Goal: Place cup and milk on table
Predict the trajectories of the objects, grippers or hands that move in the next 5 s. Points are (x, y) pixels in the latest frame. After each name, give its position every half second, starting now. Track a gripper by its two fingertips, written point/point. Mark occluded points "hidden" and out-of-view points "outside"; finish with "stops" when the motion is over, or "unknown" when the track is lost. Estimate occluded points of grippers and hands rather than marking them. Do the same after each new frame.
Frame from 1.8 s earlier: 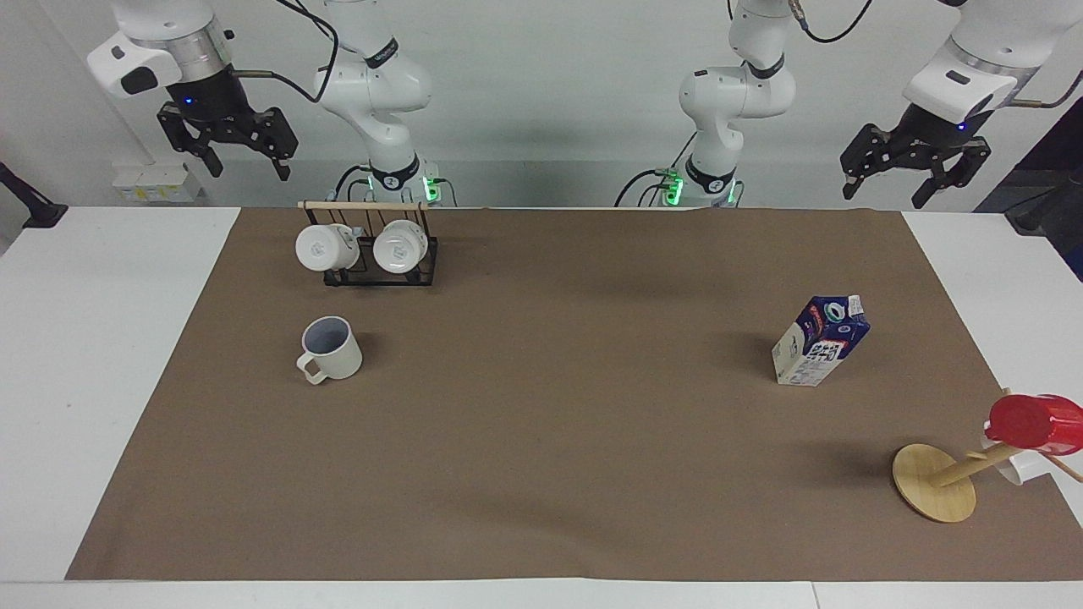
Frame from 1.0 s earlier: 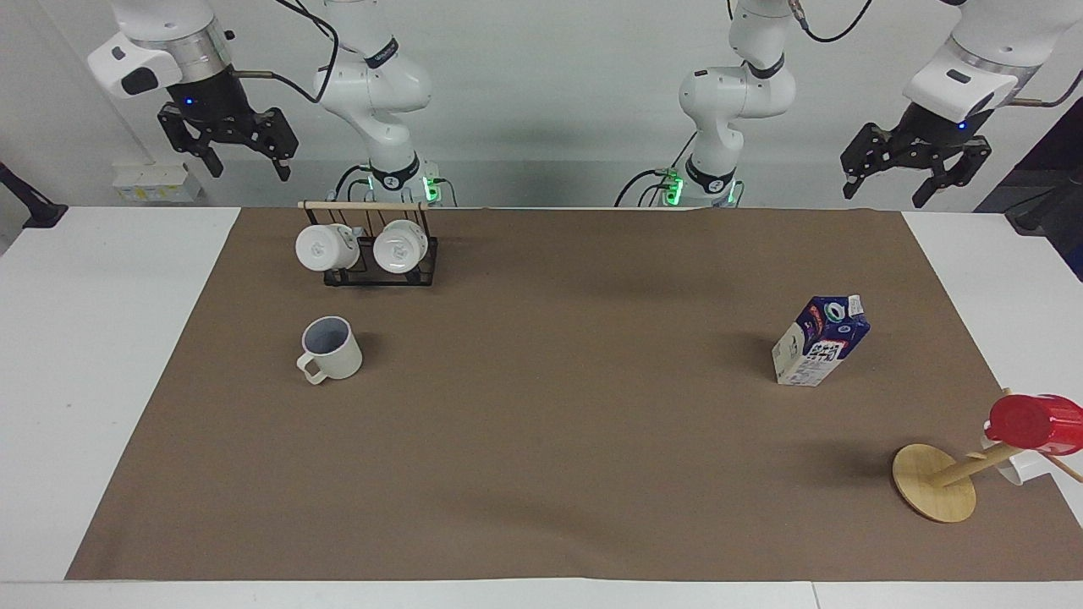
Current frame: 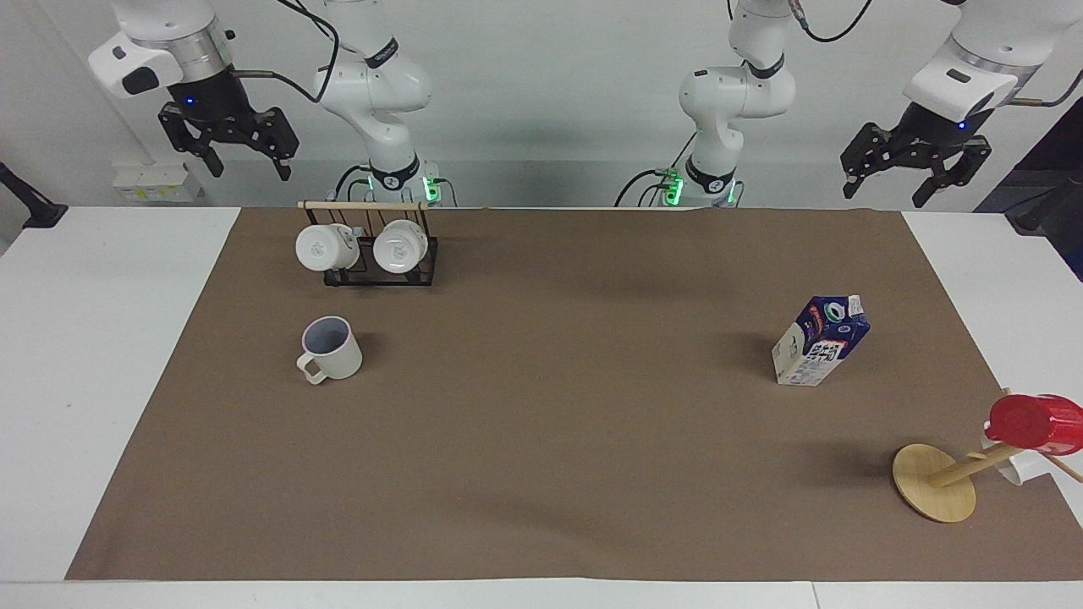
white mug with dark interior: (330, 348) (330, 348) (330, 348) (330, 348) (330, 348) (330, 348) (331, 348) (342, 349) (360, 350) (432, 337) (502, 335)
robot's right gripper: (220, 173)/(284, 176) (246, 218)/(307, 219) (295, 282)/(350, 281) (316, 317)/(367, 315) (327, 340)/(375, 338) (330, 344)/(377, 342) (349, 347)/(361, 346) (357, 355)/(359, 355) (396, 344)/(398, 344) (460, 333)/(463, 333) (531, 332)/(533, 332)

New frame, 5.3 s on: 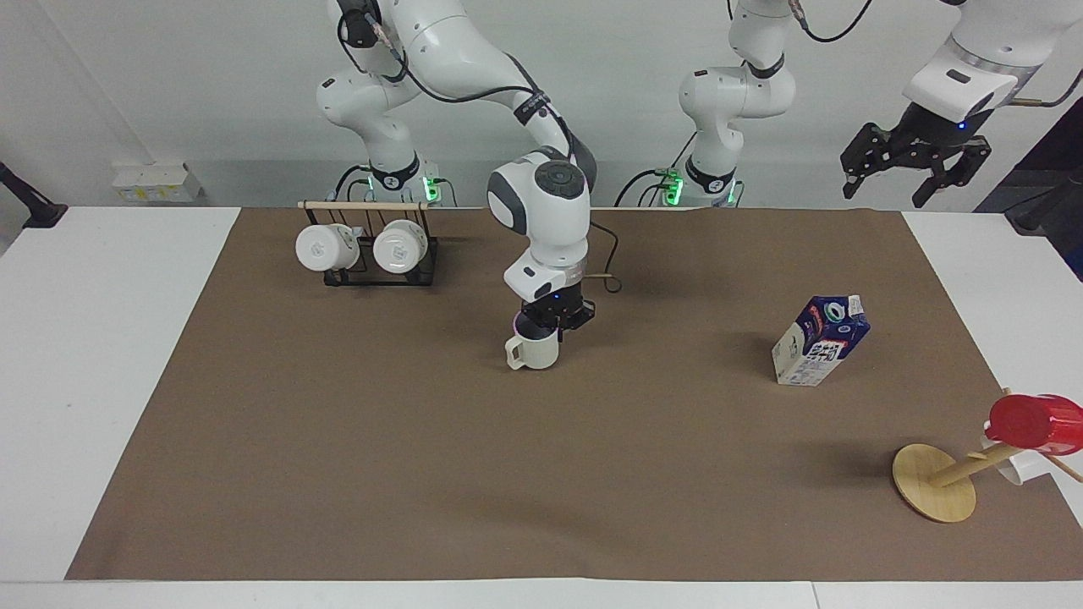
blue and white milk carton: (821, 340) (821, 340) (821, 340) (821, 340) (821, 340) (821, 340) (821, 340) (821, 340) (819, 339) (776, 332) (695, 322)
robot's left gripper: (851, 194)/(916, 202) (857, 195)/(922, 201) (858, 195)/(923, 201) (864, 195)/(929, 201) (862, 221)/(925, 226) (853, 264)/(913, 268) (828, 303)/(883, 307) (815, 319)/(865, 322) (820, 320)/(845, 323) (759, 311)/(784, 313) (685, 299)/(708, 299)
robot's right gripper: (555, 339)/(557, 339) (558, 341)/(560, 341) (544, 339)/(571, 341) (496, 304)/(547, 309) (406, 287)/(460, 294) (298, 244)/(357, 252) (242, 223)/(299, 230) (214, 196)/(273, 204) (220, 202)/(280, 209) (217, 183)/(277, 191) (218, 183)/(278, 191)

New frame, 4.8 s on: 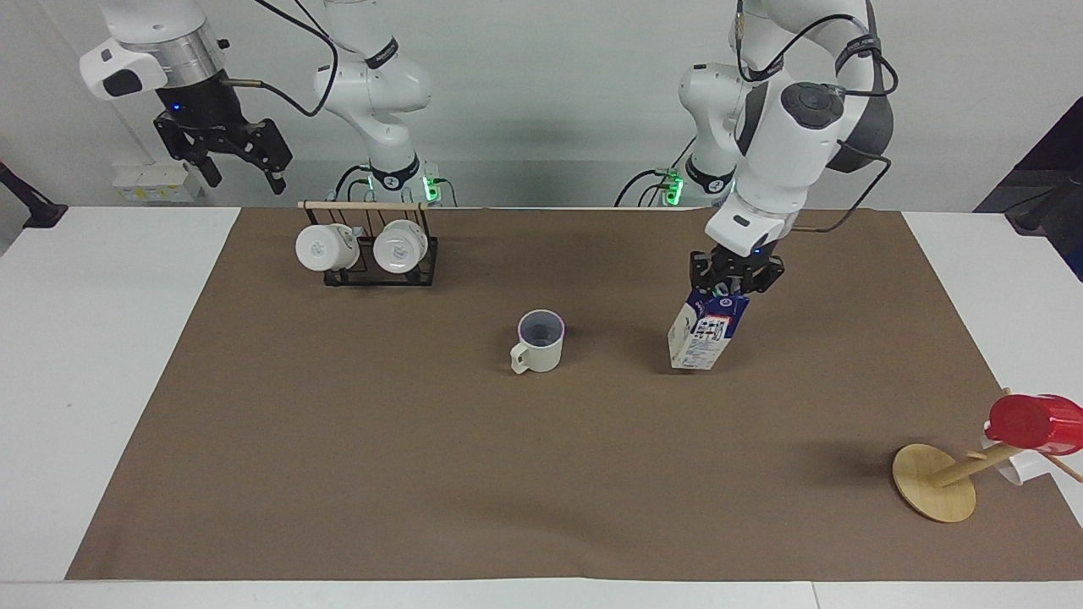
blue and white milk carton: (707, 323) (671, 321) (609, 333) (599, 330) stops
robot's left gripper: (707, 304)/(731, 305) (648, 298)/(671, 297) (601, 317)/(624, 315) (590, 312)/(613, 310) (575, 307)/(624, 304) (597, 275)/(649, 271) (670, 262)/(727, 260) (766, 235)/(825, 240) (814, 204)/(877, 208) (838, 210)/(902, 215) (836, 209)/(901, 214)

